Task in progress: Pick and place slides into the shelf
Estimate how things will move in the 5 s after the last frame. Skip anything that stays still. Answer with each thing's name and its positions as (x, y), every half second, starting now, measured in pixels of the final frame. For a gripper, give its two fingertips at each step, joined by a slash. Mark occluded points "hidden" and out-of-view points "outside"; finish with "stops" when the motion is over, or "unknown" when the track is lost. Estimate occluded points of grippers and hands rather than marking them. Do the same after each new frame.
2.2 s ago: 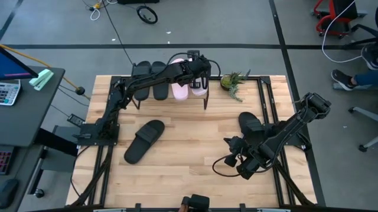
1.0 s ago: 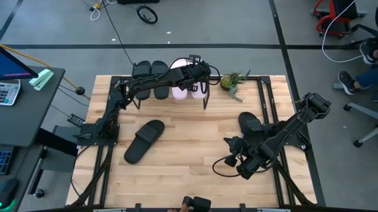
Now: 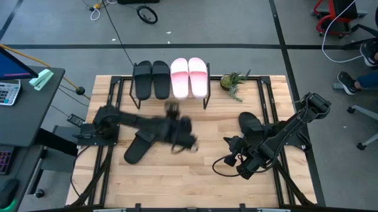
black slide: (144, 141) (144, 141) (153, 143) (161, 144) (168, 134) (174, 120) (180, 121) (180, 121) (180, 121) (179, 118) (177, 112)
robot's left gripper: (178, 110)/(178, 116) (153, 146)/(153, 152) (143, 137)/(143, 141) (155, 137)/(155, 137) (177, 126)/(177, 126) (174, 110)/(174, 111) (180, 117)/(182, 122) (172, 139)/(173, 145) (172, 145)/(171, 151) (171, 138)/(171, 144) (177, 138)/(177, 139)

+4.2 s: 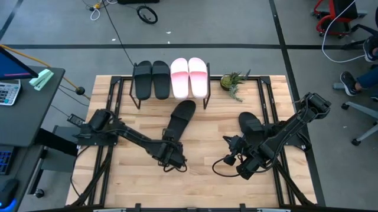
black slide: (180, 121) (178, 115) (176, 109) (175, 104) (174, 102) stops
robot's left gripper: (171, 141)/(170, 148) (173, 139)/(173, 142) (179, 133)/(179, 133) (176, 117)/(176, 118) (174, 117)/(174, 118) (173, 115)/(173, 118) (176, 130)/(178, 137) (173, 155)/(174, 162) (156, 142)/(159, 147) stops
robot's right gripper: (223, 137)/(223, 136) (223, 137)/(223, 136) (223, 137)/(223, 136) (223, 137)/(223, 136) (223, 137)/(223, 137) (223, 137)/(223, 137) (223, 137)/(223, 137) (233, 171)/(233, 171) (235, 181)/(235, 180) (254, 170)/(253, 167) (259, 162)/(259, 157)

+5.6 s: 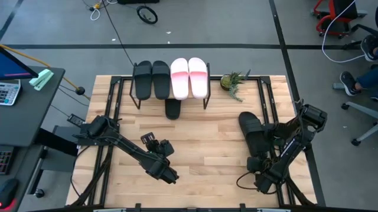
black slide: (253, 135) (243, 135) (187, 137) (192, 127) (199, 121) (198, 115) (197, 108) (196, 101) stops
robot's left gripper: (156, 142)/(159, 147) (156, 141)/(158, 146) (151, 131)/(154, 137) (150, 129)/(154, 135) (151, 130)/(154, 135) (150, 129)/(154, 135) (151, 130)/(154, 135) (150, 129)/(154, 135) (151, 130)/(154, 135) (145, 129)/(149, 135) (132, 126)/(133, 133)
robot's right gripper: (256, 159)/(256, 153) (241, 157)/(242, 156) (197, 160)/(198, 160) (194, 148)/(194, 147) (199, 141)/(199, 141) (198, 131)/(198, 130) (193, 119)/(194, 118) (191, 117)/(192, 114) (187, 131)/(188, 127) (219, 146)/(219, 142) (245, 151)/(244, 146)

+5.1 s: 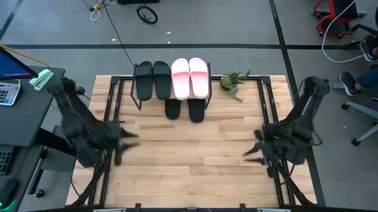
robot's left gripper: (138, 136)/(139, 143) (154, 149)/(152, 155) (145, 136)/(142, 143) (142, 133)/(139, 139) (134, 128)/(132, 135) (139, 131)/(137, 138) (142, 135)/(140, 140) (144, 135)/(142, 141) stops
robot's right gripper: (244, 160)/(242, 155) (238, 155)/(236, 150) (244, 146)/(242, 142) (246, 144)/(244, 140) (243, 140)/(241, 136) (242, 141)/(240, 137) (241, 142)/(239, 138) (238, 137)/(237, 133) stops

